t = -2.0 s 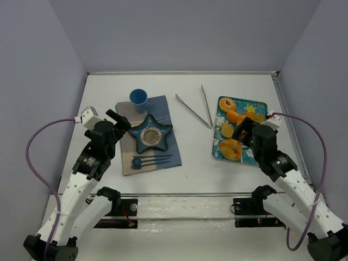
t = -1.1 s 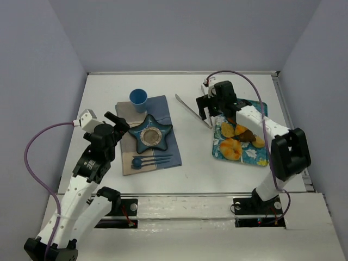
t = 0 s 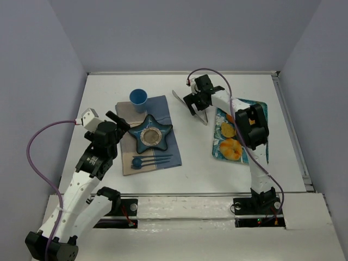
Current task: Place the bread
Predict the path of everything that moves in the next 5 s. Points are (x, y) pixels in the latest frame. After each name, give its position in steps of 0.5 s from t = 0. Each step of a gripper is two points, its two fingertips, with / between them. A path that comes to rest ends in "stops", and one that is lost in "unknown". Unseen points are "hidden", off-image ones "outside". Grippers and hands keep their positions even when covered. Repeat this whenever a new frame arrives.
metal tongs: (196, 104) (195, 103) (202, 103) (229, 106) (249, 127) (247, 130) (246, 130) (250, 124) (213, 120) (180, 133) (172, 134)
golden croissant: (244, 123) (244, 123) (244, 123) (244, 123) (244, 123) (244, 123) (245, 118) (247, 109) (187, 105) (157, 130) (149, 134)
robot's right gripper: (193, 113)/(205, 106) (191, 110)/(201, 105) (201, 107)/(205, 106) (228, 108)/(233, 109) (247, 126)/(255, 129) (244, 131)/(254, 135) (245, 132)/(249, 133) (248, 124)/(251, 126) (214, 124)/(216, 123) (181, 136)/(183, 135) (172, 139)/(175, 136)

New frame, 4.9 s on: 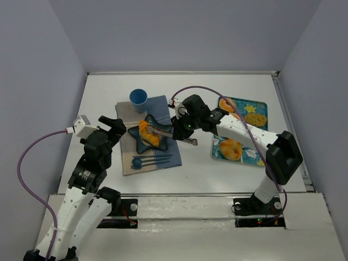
metal tongs: (171, 135) (172, 130) (187, 116) (228, 112) (242, 121) (243, 121) (243, 113) (194, 127) (157, 142) (158, 140) (160, 139)
small orange oval bun: (233, 119) hidden hidden (233, 119) (234, 117) (235, 113) (235, 103) (177, 120) (136, 141) (140, 138) (142, 139)
robot's right gripper: (173, 138)/(174, 137) (170, 135)/(176, 130) (180, 120)/(187, 116) (233, 111)/(240, 111) (239, 123)/(247, 122) (242, 126)/(251, 124) (244, 118)/(250, 118) (191, 122)/(195, 119) (159, 143)/(162, 140) (161, 141)/(164, 138) (161, 143)/(167, 137)

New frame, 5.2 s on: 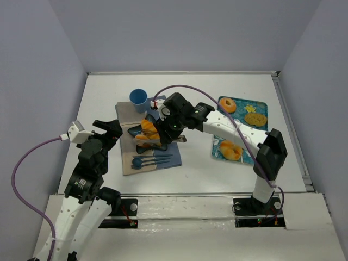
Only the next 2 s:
metal tongs: (160, 138) (170, 117) (201, 98) (196, 110) (194, 110)
robot's right gripper: (161, 142)/(166, 136) (163, 122)/(170, 116) (199, 100)/(207, 100) (191, 111)/(207, 110) (208, 95)/(226, 97)

